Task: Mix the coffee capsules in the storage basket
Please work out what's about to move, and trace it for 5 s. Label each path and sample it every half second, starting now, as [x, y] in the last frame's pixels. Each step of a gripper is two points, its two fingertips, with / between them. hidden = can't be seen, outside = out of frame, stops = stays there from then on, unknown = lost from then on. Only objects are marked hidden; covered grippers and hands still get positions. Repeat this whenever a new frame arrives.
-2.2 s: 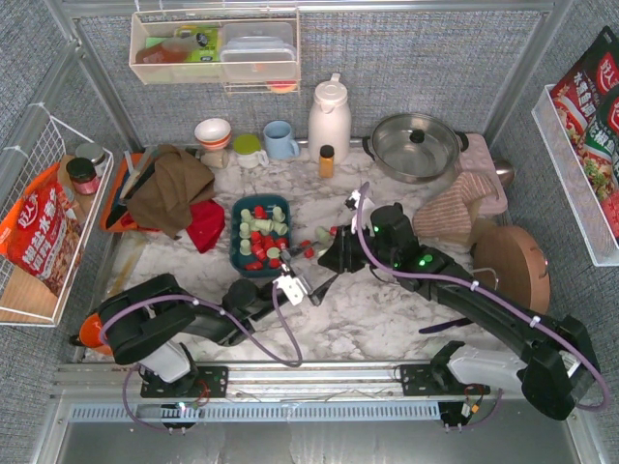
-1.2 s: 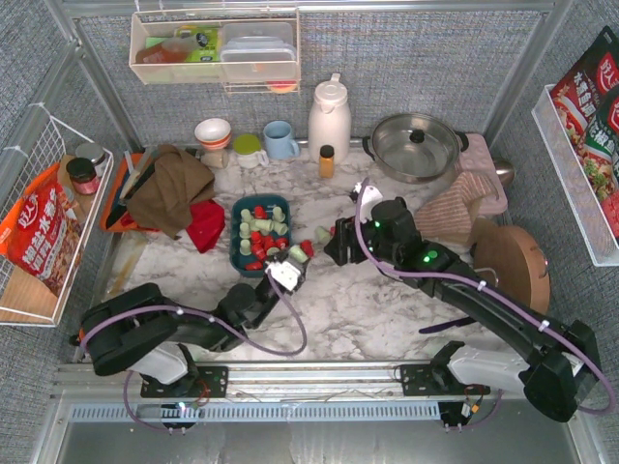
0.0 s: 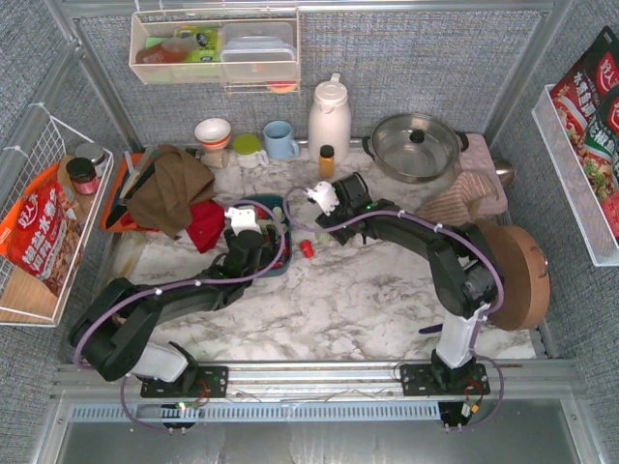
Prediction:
red coffee capsule: hidden hidden hidden hidden hidden hidden [331, 246] [324, 256] [318, 254] [301, 245] [284, 235]
robot's left gripper: [253, 244]/[281, 240] [242, 238]/[273, 233] [241, 238]/[272, 233] [239, 240]/[270, 235] [241, 240]/[272, 236] [285, 240]/[312, 260] [315, 242]/[335, 273] [323, 245]/[340, 272] [324, 251]/[333, 264] [308, 250]/[320, 265] [279, 231]/[296, 238]
robot's right gripper: [335, 234]/[345, 221] [335, 232]/[343, 220] [333, 236]/[338, 226] [331, 237]/[336, 225] [333, 240]/[336, 232] [336, 237]/[342, 230] [326, 253]/[332, 249] [318, 257]/[324, 253] [318, 261]/[324, 255] [333, 252]/[349, 241] [354, 244]/[375, 234]

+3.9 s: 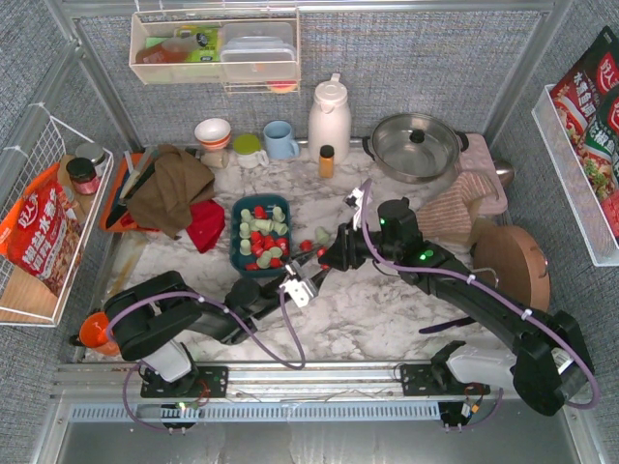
red coffee capsule: [323, 257] [306, 248] [289, 238] [272, 233] hidden hidden hidden hidden [258, 248] stops
pale green coffee capsule: [322, 235] [322, 235] [322, 235] [322, 235] [322, 235] [322, 235] [322, 235] hidden hidden [317, 251] [307, 250]
robot's left gripper: [324, 248]/[334, 264] [315, 252]/[326, 268] [292, 239]/[307, 250] [269, 227]/[285, 228] [258, 242]/[280, 239] [231, 246]/[261, 240] [230, 243]/[261, 240] [264, 239]/[293, 252] [303, 237]/[326, 264] [314, 239]/[329, 259] [306, 242]/[318, 255]
robot's right gripper: [318, 260]/[324, 255] [325, 254]/[339, 244] [349, 245]/[369, 234] [356, 245]/[379, 235] [337, 246]/[357, 237] [308, 224]/[326, 217] [316, 232]/[326, 227] [320, 230]/[327, 227] [315, 239]/[321, 237] [311, 244]/[317, 242] [309, 241]/[321, 236]

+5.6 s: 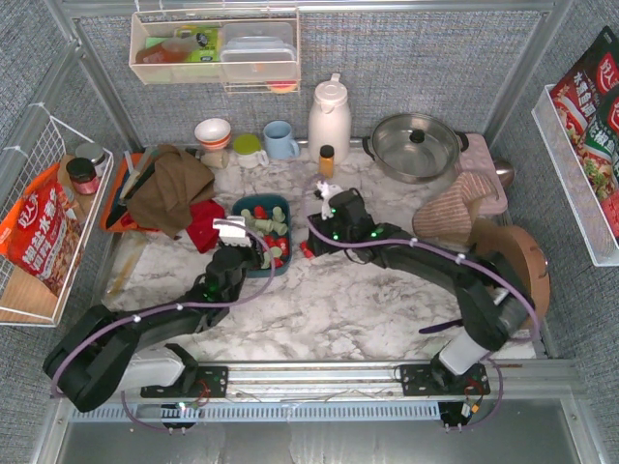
red coffee capsule: [307, 248] [306, 242] [306, 235] [304, 233] [299, 245] [292, 245] [280, 239] hidden [253, 258] stops
robot's left gripper: [248, 236]/[263, 237] [239, 245]/[263, 241] [243, 241]/[269, 242] [273, 240]/[298, 265] [290, 236]/[312, 264] [299, 242]/[311, 257] [259, 235]/[276, 241] [240, 245]/[272, 248] [210, 243]/[244, 241] [174, 262]/[209, 255] [170, 249]/[204, 242]
robot's right gripper: [306, 245]/[320, 239] [302, 254]/[314, 247] [307, 250]/[311, 248] [304, 241]/[310, 237] [297, 256]/[303, 252] [295, 260]/[305, 254] [326, 249]/[348, 237] [378, 241]/[413, 238] [413, 242]/[447, 247] [409, 239]/[441, 241] [405, 235]/[437, 236]

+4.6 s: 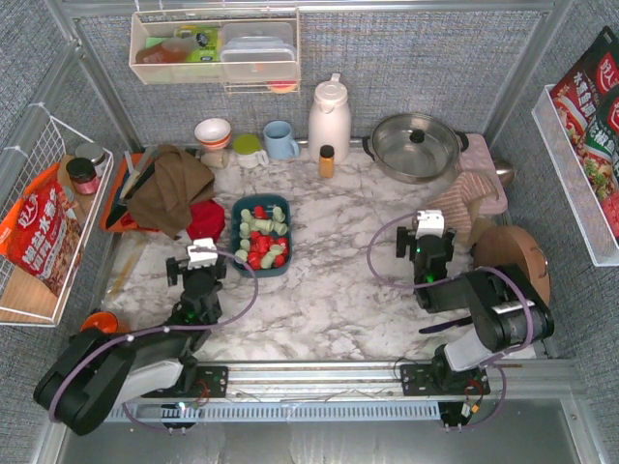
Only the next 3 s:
robot's left gripper: [175, 258]/[209, 251] [165, 246]/[199, 238] [159, 248]/[191, 240] [149, 237]/[180, 225] stops

